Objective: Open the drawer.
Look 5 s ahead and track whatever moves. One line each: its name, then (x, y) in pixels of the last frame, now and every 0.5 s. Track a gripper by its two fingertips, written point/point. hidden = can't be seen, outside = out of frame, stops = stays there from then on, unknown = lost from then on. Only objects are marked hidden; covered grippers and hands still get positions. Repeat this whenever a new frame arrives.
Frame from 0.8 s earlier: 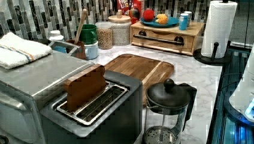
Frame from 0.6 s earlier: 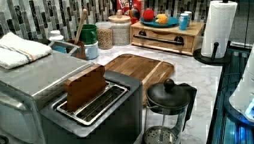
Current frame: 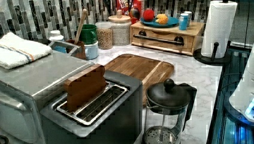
black robot gripper: (110, 15)/(129, 13) (118, 21)/(132, 18) (133, 27)/(142, 22) (138, 25)/(145, 20) (139, 30)/(146, 23) (140, 34)/(148, 27) (146, 40)/(153, 33) (153, 48)/(159, 40) (155, 53)/(162, 45) (151, 51)/(159, 43) (148, 52)/(156, 44)

